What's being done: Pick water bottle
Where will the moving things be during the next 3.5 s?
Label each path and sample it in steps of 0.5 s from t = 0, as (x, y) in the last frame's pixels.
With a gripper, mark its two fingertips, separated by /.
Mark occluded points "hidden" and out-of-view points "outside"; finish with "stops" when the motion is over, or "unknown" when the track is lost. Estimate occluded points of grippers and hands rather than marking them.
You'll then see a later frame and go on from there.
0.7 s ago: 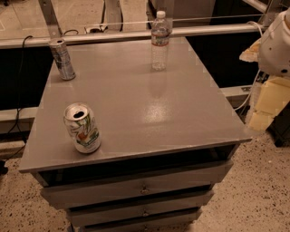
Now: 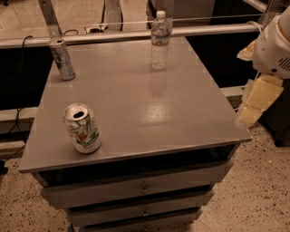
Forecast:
robot gripper: (241, 126)/(238, 56) (222, 105)/(229, 47) (203, 85)/(219, 37) (184, 68)/(207, 30) (165, 61)/(189, 29) (155, 59)/(179, 31) (148, 54)/(169, 31) (151, 49)/(165, 36)

